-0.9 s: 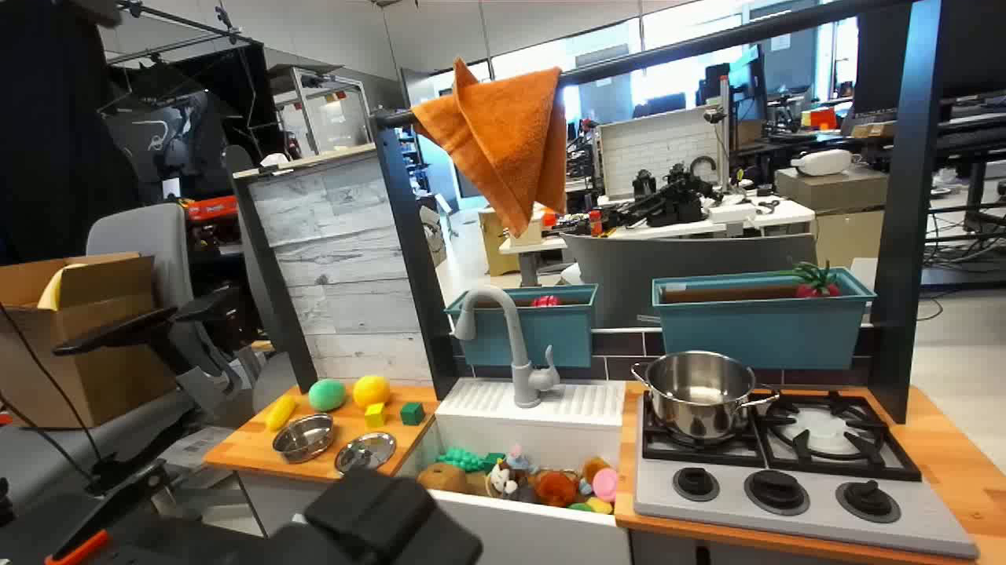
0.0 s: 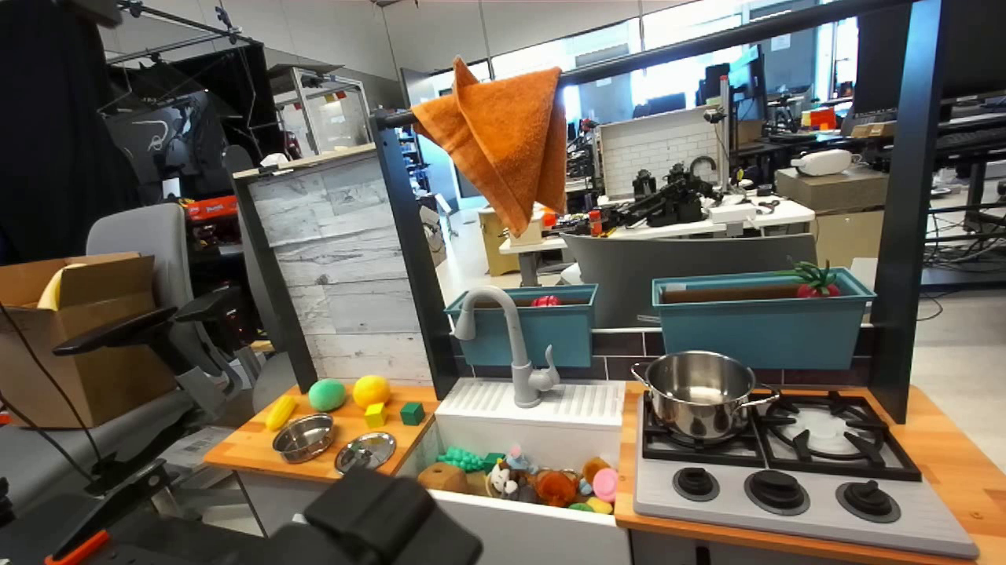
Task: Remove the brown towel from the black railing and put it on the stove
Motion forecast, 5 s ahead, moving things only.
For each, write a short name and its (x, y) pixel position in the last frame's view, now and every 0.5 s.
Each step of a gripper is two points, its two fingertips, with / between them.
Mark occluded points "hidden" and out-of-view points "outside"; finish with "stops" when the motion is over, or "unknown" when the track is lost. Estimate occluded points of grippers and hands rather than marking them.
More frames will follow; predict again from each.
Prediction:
orange-brown towel: (503, 138) (503, 138) (503, 138) (503, 138) (503, 138) (503, 138) (503, 138) (506, 136) (509, 133) (516, 136) (564, 220)
gripper: outside/(103, 10) outside/(103, 10) outside/(103, 10) (393, 5)/(265, 76) (458, 74)/(371, 110) (473, 64)/(403, 84) (506, 43)/(443, 59) (522, 70)/(466, 79) (519, 91)/(484, 94) (499, 90)/(495, 90) (543, 92)/(543, 92)

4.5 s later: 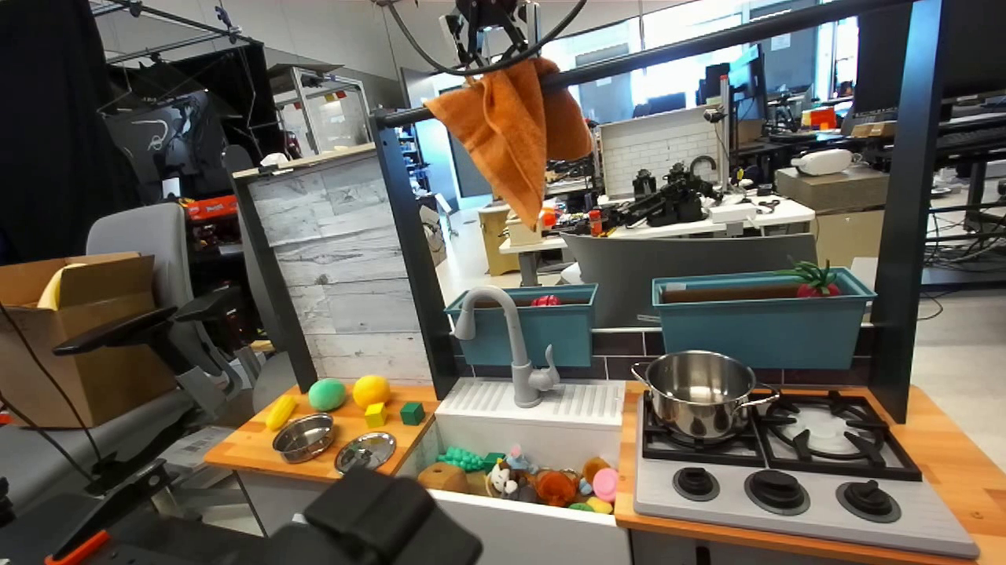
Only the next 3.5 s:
orange-brown towel: (512, 130) (561, 215) (609, 299) (607, 374) (602, 421) (614, 458) (616, 481) (609, 491)
gripper: (500, 90)/(493, 91) (539, 88)/(539, 88) (565, 177)/(565, 177) (566, 270)/(566, 270) (563, 329)/(563, 329) (561, 374)/(561, 374) (580, 357)/(553, 368) (593, 333)/(537, 357)

